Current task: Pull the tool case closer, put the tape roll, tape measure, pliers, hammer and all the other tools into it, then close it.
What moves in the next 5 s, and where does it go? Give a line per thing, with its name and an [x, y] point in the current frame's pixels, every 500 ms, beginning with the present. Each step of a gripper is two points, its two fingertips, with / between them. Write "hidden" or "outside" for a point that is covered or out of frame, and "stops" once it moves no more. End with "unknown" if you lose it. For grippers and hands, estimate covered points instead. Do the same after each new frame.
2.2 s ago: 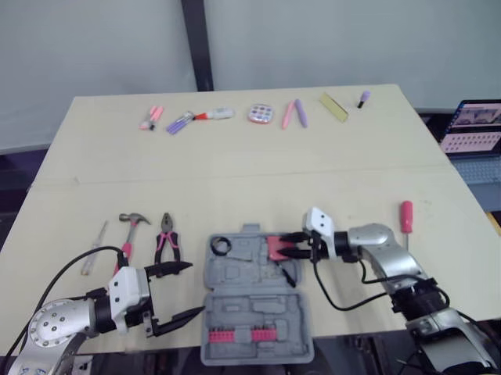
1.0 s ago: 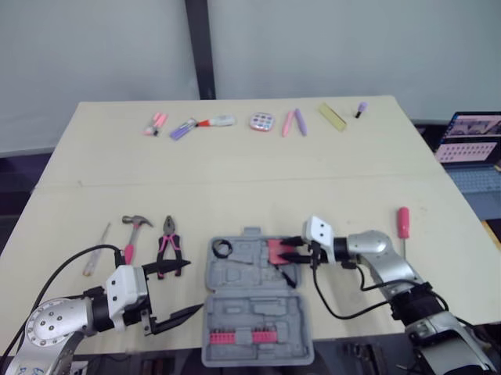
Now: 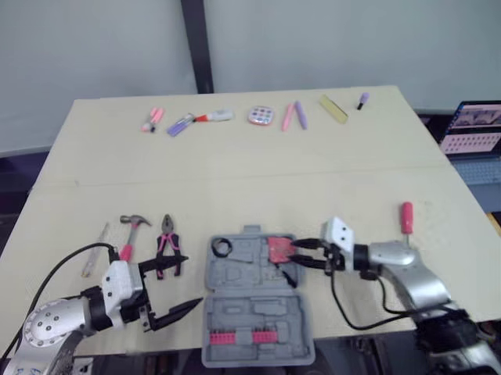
pink and black pliers: [168, 246] [169, 245] [171, 245] [173, 244] [174, 243] [173, 244] [172, 244] [173, 243] [174, 242] [172, 238] [159, 226]
left gripper: [189, 258]/[204, 298] [164, 292]/[183, 329] [156, 299]/[178, 335] [134, 277]/[165, 295] [128, 256]/[166, 260] [140, 243]/[177, 242] [148, 242]/[183, 241] [157, 245]/[188, 244] [162, 242]/[187, 242] [163, 235]/[182, 236] [151, 221]/[171, 224]
right gripper: [290, 243]/[287, 257] [341, 302]/[336, 323] [348, 298]/[342, 329] [353, 274]/[345, 314] [348, 261]/[341, 304] [342, 256]/[335, 298] [341, 253]/[334, 294] [342, 251]/[334, 292] [342, 254]/[335, 295] [343, 256]/[335, 296] [343, 250]/[334, 290]

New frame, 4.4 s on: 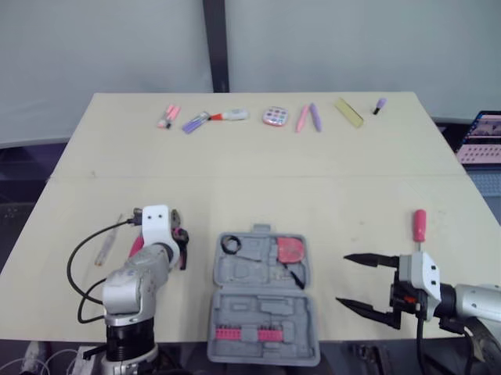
pink and black pliers: [175, 241] [162, 228] [184, 240] [216, 257] [237, 259] [249, 257] [255, 255] [258, 255] stops
left gripper: [166, 238]/[185, 238] [154, 224]/[173, 227] [180, 231]/[192, 243] [217, 244]/[219, 267] [240, 246]/[239, 271] [252, 245]/[250, 269] [258, 243]/[257, 266] [263, 243]/[261, 266] [264, 245]/[263, 268] [259, 233]/[256, 262] [234, 221]/[233, 262]
right gripper: [343, 257]/[335, 298] [343, 251]/[334, 291] [331, 247]/[324, 288] [316, 243]/[311, 286] [293, 237]/[284, 279] [280, 236]/[270, 277] [276, 237]/[266, 278] [273, 243]/[265, 273] [272, 250]/[267, 266] [271, 250]/[267, 266] [277, 251]/[272, 267]

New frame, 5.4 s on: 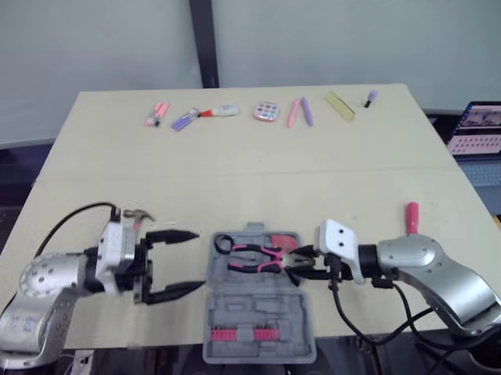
pink and black pliers: [272, 259] [272, 259] [254, 265] [249, 265] [245, 267] [244, 268] stops
left gripper: [200, 235]/[207, 282] [170, 255]/[180, 300] [155, 265]/[168, 307] [158, 264]/[171, 306] [158, 266]/[172, 307] [159, 266]/[173, 308] [159, 264]/[174, 307] [160, 263]/[175, 305] [162, 261]/[177, 304] stops
right gripper: [288, 252]/[284, 270] [288, 249]/[285, 266] [271, 254]/[268, 270] [265, 255]/[262, 271] [262, 256]/[259, 272] [260, 257]/[256, 273] [257, 252]/[255, 283] [251, 254]/[250, 279] [245, 258]/[244, 271] [240, 262]/[240, 264] [241, 261]/[241, 264]

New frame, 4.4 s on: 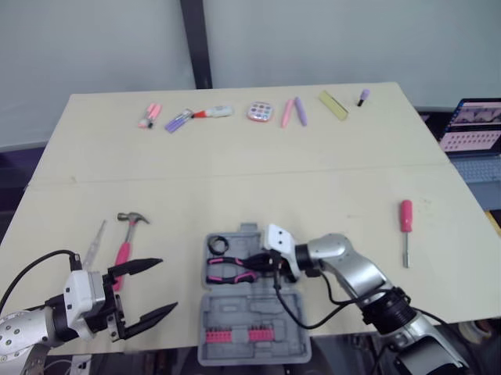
left gripper: [164, 259]/[179, 302] [164, 260]/[179, 303] [165, 261]/[180, 303] [165, 262]/[180, 304] [164, 263]/[179, 305] [167, 264]/[180, 306] [177, 265]/[188, 307] [178, 272]/[189, 316] [162, 281]/[176, 321] [175, 290]/[178, 300] [191, 287]/[191, 289]
right gripper: [240, 262]/[240, 264] [241, 261]/[241, 264] [242, 261]/[242, 263] [243, 263]/[243, 265] [243, 265]/[243, 267] [250, 264]/[250, 267] [268, 259]/[268, 262] [308, 273]/[307, 293] [335, 284]/[330, 319] [328, 288]/[327, 297] [317, 287]/[317, 289]

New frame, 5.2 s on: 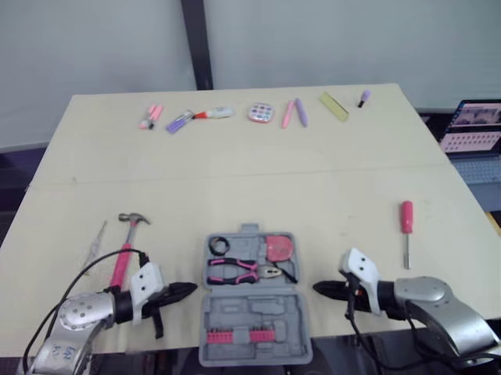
pink tape measure: [279, 248] [279, 247] [279, 246] [278, 237] [278, 228] [279, 224] [280, 221] stops
pink and black pliers: [244, 272] [244, 271] [244, 270] [245, 260] [246, 250] [247, 245] [248, 241] stops
grey tool case: [254, 295] [254, 295] [254, 294] [254, 282] [254, 271] [256, 265] [257, 261] stops
black tape roll: [219, 246] [219, 245] [218, 245] [219, 236] [221, 227] [222, 222] [224, 219] stops
left gripper: [197, 284]/[197, 287] [204, 286]/[204, 288] [210, 287]/[210, 289] [212, 276]/[212, 279] [215, 266]/[215, 268] [217, 261]/[217, 263] [219, 257]/[219, 259] [219, 256]/[219, 258] [219, 254]/[219, 256] [218, 253]/[218, 255] [214, 255]/[214, 258]
right gripper: [312, 286]/[312, 288] [303, 285]/[303, 288] [294, 284]/[294, 287] [292, 274]/[292, 276] [291, 264]/[291, 266] [292, 259]/[292, 261] [293, 255]/[293, 258] [293, 254]/[293, 256] [294, 254]/[294, 256] [294, 253]/[294, 256] [298, 254]/[298, 257]

